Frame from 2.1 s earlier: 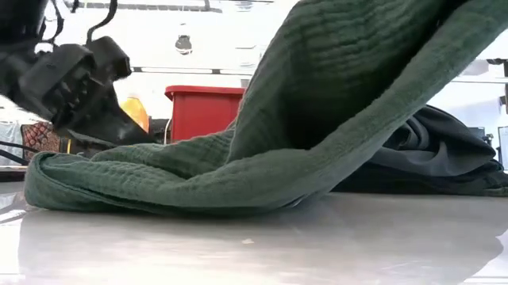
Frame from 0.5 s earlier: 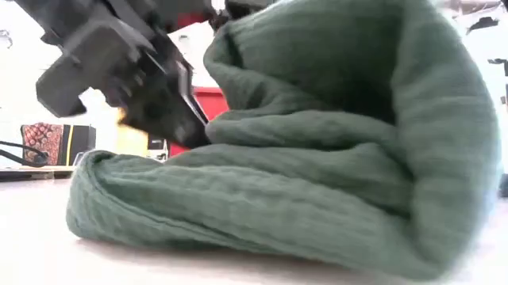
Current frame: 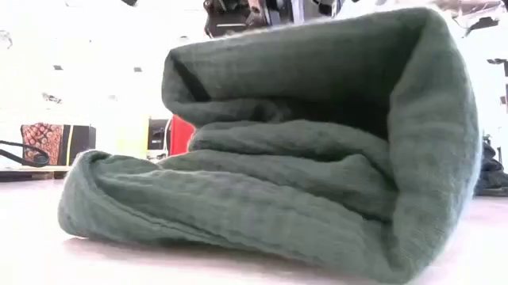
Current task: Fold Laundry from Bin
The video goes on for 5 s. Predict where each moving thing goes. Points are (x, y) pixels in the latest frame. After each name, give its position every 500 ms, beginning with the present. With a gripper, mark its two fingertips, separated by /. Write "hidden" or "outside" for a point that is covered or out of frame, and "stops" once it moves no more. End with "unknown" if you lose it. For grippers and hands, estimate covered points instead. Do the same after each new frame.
green garment: (290, 150) (298, 146) (262, 170) (249, 164) (239, 158) (241, 158) (245, 157) (245, 156) (248, 154) (258, 150) (310, 87)
left gripper: outside (290, 51)/(278, 48) (214, 119)/(230, 111) (204, 84)/(207, 78) (191, 54)/(183, 62) (167, 44)/(154, 113) (158, 52)/(141, 153) (170, 63)/(156, 163) (204, 76)/(187, 162) (234, 119)/(230, 139) (287, 64)/(284, 78)
right gripper: (226, 63)/(234, 71) (214, 55)/(222, 63) (238, 99)/(246, 107) (247, 70)/(257, 78) (271, 50)/(283, 63) (356, 62)/(366, 104) (415, 48)/(428, 116) (432, 66)/(463, 146) (406, 79)/(420, 161) (393, 131)/(397, 166) (380, 67)/(383, 89)

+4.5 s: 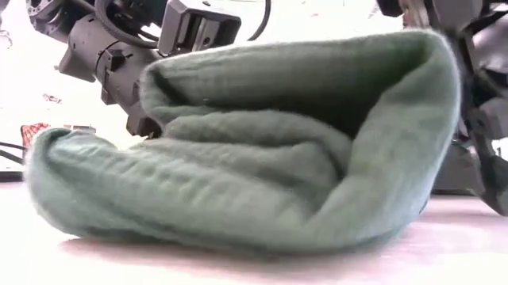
green garment: (258, 150) (310, 87) (356, 42) (382, 74) (393, 85) (389, 85) (388, 94) (389, 102) (386, 105) (363, 101) (314, 82)
dark gray garment: (401, 139) (401, 139) (401, 139) (401, 139) (401, 139) (401, 139) (401, 140) (401, 143) (398, 145) (378, 142) (329, 129)
blue jeans: (398, 170) (398, 170) (398, 170) (398, 170) (398, 170) (398, 170) (398, 170) (398, 171) (394, 172) (373, 172) (320, 170)
left gripper: (234, 119)/(230, 139) (287, 64)/(284, 78) (334, 28)/(332, 39) (357, 71)/(354, 82) (364, 88)/(361, 98) (359, 83)/(355, 97) (343, 83)/(338, 98) (333, 73)/(325, 86) (332, 59)/(321, 70) (318, 52)/(308, 64) (267, 26)/(261, 42)
right gripper: (393, 131)/(397, 166) (380, 67)/(383, 89) (373, 24)/(375, 35) (390, 63)/(395, 72) (404, 66)/(417, 73) (373, 64)/(379, 70) (352, 86)/(356, 92) (353, 98)/(357, 104) (349, 99)/(354, 105) (325, 97)/(330, 104) (284, 75)/(290, 81)

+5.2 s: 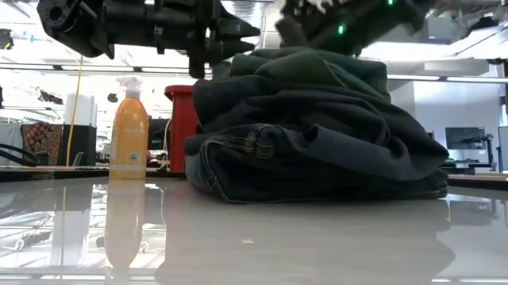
green garment: (306, 75) (307, 71) (307, 76) (307, 81) (310, 70) (310, 70) (311, 70) (311, 70) (311, 69) (311, 61) (310, 44)
dark gray garment: (321, 127) (321, 126) (321, 129) (320, 131) (321, 125) (321, 125) (321, 125) (321, 125) (320, 124) (314, 119) (300, 109)
blue jeans: (310, 169) (310, 169) (310, 169) (310, 170) (310, 169) (310, 169) (310, 169) (310, 169) (310, 169) (311, 169) (294, 168)
left gripper: (260, 32)/(255, 48) (252, 61)/(246, 76) (242, 92)/(235, 105) (235, 107)/(227, 118) (236, 57)/(229, 66) (213, 36)/(206, 54) (209, 76)/(199, 99) (205, 115)/(192, 144) (204, 148)/(189, 180) (210, 158)/(203, 176) (216, 142)/(208, 158)
right gripper: (274, 63)/(279, 70) (274, 46)/(281, 52) (277, 55)/(283, 62) (281, 68)/(286, 75) (292, 0)/(298, 2) (332, 28)/(333, 44) (351, 63)/(360, 91) (370, 98)/(387, 138) (383, 131)/(404, 175) (373, 150)/(381, 170) (353, 139)/(359, 154)

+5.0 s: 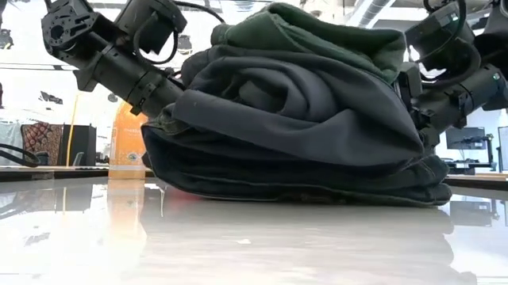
green garment: (310, 44) hidden hidden hidden hidden (279, 25) (277, 72) (275, 87) hidden hidden hidden
dark gray garment: (300, 109) (291, 70) (281, 31) (274, 4) (274, 24) (273, 51) (271, 87) hidden hidden hidden hidden
blue jeans: (294, 168) (284, 119) (274, 71) (266, 35) (269, 54) (271, 70) hidden hidden hidden hidden hidden
left gripper: (216, 142)/(208, 158) outside outside outside outside (268, 63)/(264, 69) (250, 99)/(246, 105) (252, 101)/(244, 107) (262, 91)/(255, 99) (272, 81)/(266, 90) (258, 79)/(253, 86)
right gripper: (353, 139)/(359, 154) outside outside outside outside (290, 70)/(294, 78) (295, 99)/(300, 105) (289, 103)/(297, 109) (288, 104)/(295, 109) (286, 104)/(293, 109) (269, 99)/(275, 104)

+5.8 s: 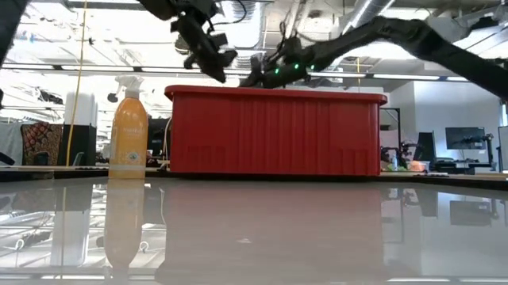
left gripper: (226, 78)/(223, 82) (219, 64)/(216, 67) (212, 44)/(210, 48) (196, 44)/(194, 49) (175, 58)/(172, 63) (153, 71)/(151, 76) (142, 67)/(140, 71) (141, 98)/(139, 103) (141, 103)/(139, 108) stops
right gripper: (237, 87)/(242, 93) (255, 104)/(260, 108) (254, 68)/(258, 75) (273, 50)/(275, 58) (309, 62)/(309, 71) (345, 74)/(343, 84) (361, 93)/(361, 101) (362, 101)/(360, 110) stops

